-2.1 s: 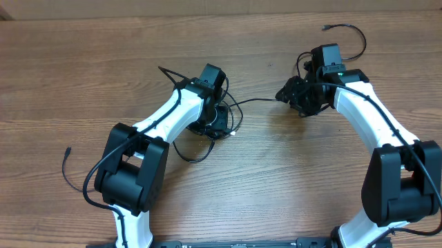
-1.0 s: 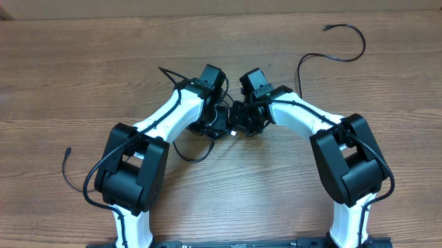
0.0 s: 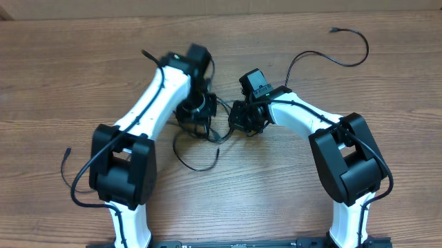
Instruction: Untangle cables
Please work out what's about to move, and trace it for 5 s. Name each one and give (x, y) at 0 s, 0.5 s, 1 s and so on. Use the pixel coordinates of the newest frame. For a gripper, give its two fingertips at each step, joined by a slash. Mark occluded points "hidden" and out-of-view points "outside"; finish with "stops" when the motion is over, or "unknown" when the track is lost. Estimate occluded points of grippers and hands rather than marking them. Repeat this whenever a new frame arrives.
robot's left gripper: (206, 123)/(206, 123) (199, 113)/(199, 113) (185, 115)/(207, 111) (197, 130)/(205, 129) (202, 124)/(213, 120) (208, 133)/(211, 132) (203, 125)/(203, 125) (187, 111)/(187, 111) (179, 118)/(185, 116) (178, 131)/(189, 127) (184, 130)/(184, 129)
robot's right gripper: (232, 126)/(232, 126) (232, 126)/(232, 126) (232, 126)/(233, 126) (232, 126)/(233, 126) (232, 126)/(233, 126) (232, 126)/(233, 126) (232, 125)/(233, 125) (233, 125)/(233, 125) (226, 123)/(232, 125) (216, 117)/(228, 120) (211, 129)/(225, 132)

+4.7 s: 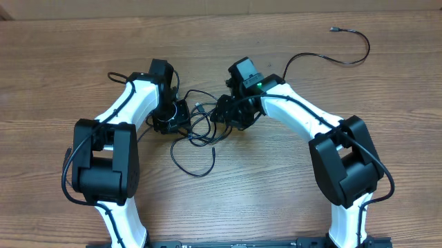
long black cable with small plugs: (271, 99) (269, 99) (269, 99) (269, 97) (268, 96) (267, 92) (262, 83) (266, 73) (273, 70) (274, 66) (274, 52)
black cable with large USB plug: (195, 121) (195, 121) (195, 121) (195, 121) (194, 120) (193, 120) (193, 114) (198, 112) (206, 117) (210, 121) (216, 123)
robot's left gripper: (179, 132)/(190, 128) (183, 129)/(184, 129) (181, 135)/(181, 135) stops
robot's right gripper: (212, 121)/(225, 124) (208, 128)/(221, 130) (200, 122)/(213, 124) (193, 124)/(201, 128) (196, 127)/(196, 127) (192, 110)/(192, 110) (206, 73)/(206, 73) (234, 54)/(234, 54) (247, 46)/(247, 46) (229, 63)/(229, 63) (219, 36)/(219, 36)

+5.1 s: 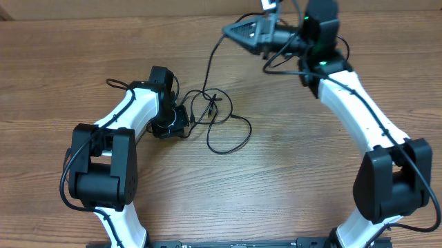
long black cable with small plugs: (274, 50) (294, 47) (313, 51) (358, 66) (386, 86) (396, 96) stops
robot's left gripper: (181, 134)/(182, 133) (181, 133)/(182, 133) (181, 133)/(182, 132) (181, 132)/(182, 132) (181, 132)/(182, 131) (181, 132)/(183, 131) (182, 131)/(182, 131) (180, 134)/(180, 134) (183, 113)/(189, 110) (207, 104)/(223, 96) (205, 106)/(220, 97)
robot's right gripper: (229, 31)/(229, 31) (241, 34)/(241, 34) (274, 20)/(274, 20) (392, 59)/(392, 59) outside outside (349, 78)/(363, 98) (263, 89)/(284, 99) (238, 94)/(262, 100) (248, 91)/(278, 98) (248, 92)/(278, 99)

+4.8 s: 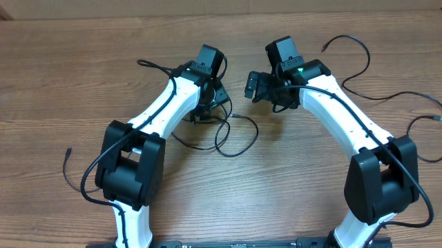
black cable with large USB plug: (218, 128) (218, 128) (213, 134) (200, 103) (194, 115) (188, 127) (189, 134) (195, 136) (195, 134) (195, 132) (194, 106)
robot's left gripper: (204, 107)/(220, 98) (205, 108)/(220, 100) (211, 109)/(211, 108) (196, 66)/(196, 66) (171, 70)/(171, 70) (174, 88)/(174, 88) (198, 92)/(198, 92) (173, 96)/(175, 93) (125, 116)/(131, 110) stops
robot's right gripper: (248, 92)/(278, 99) (248, 92)/(278, 99) (248, 92)/(278, 99) (245, 94)/(274, 99) (235, 97)/(262, 102) (210, 107)/(229, 104) (202, 110)/(215, 103) (191, 115)/(208, 110) (163, 133)/(185, 131) (171, 113)/(185, 121) (180, 90)/(180, 90)

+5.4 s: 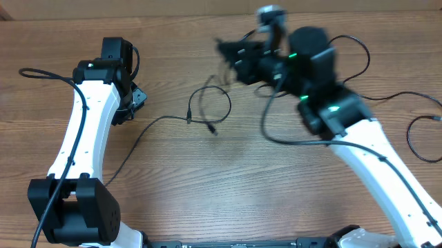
black cable with large USB plug: (222, 83) (333, 100) (351, 114) (366, 125) (364, 124) (332, 112) (325, 107) stops
robot's left gripper: (122, 117)/(130, 110) (122, 117)/(130, 110) (122, 117)/(131, 110) (123, 115)/(131, 108) (123, 114)/(131, 108) (145, 118)/(145, 118) (161, 132)/(161, 132) (162, 130)/(162, 130) (167, 126)/(168, 126) (167, 129)/(172, 126) (167, 130)/(172, 127)
robot's right gripper: (228, 46)/(228, 46) (333, 63)/(333, 63) (380, 98)/(380, 98) (411, 103)/(421, 123) (407, 90)/(423, 121) (314, 81)/(340, 100) (322, 86)/(350, 99) (381, 100)/(405, 123) (329, 85)/(347, 108) (307, 77)/(327, 97) (341, 86)/(341, 86)

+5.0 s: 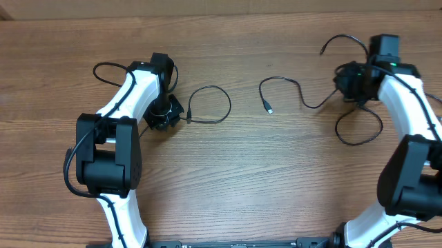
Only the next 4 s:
black cable with large USB plug: (326, 105) (390, 106) (389, 106) (387, 105) stops
thin black cable: (145, 135) (145, 135) (145, 135) (145, 135) (145, 135) (145, 135) (145, 137) (147, 142) (148, 145)
robot's left gripper: (167, 130)/(172, 127) (167, 127)/(172, 125) (168, 127)/(173, 124) (172, 125)/(172, 125) (189, 119)/(189, 119) (166, 131)/(166, 131) (147, 158)/(148, 158) (172, 116)/(172, 116) (199, 111)/(199, 111)
robot's right gripper: (341, 86)/(341, 86) (429, 95)/(429, 95) (429, 81)/(433, 111) (383, 63)/(384, 64) (284, 74)/(290, 77) (220, 103)/(225, 104) (210, 128)/(211, 128) (216, 152)/(218, 153) (209, 170)/(209, 170)

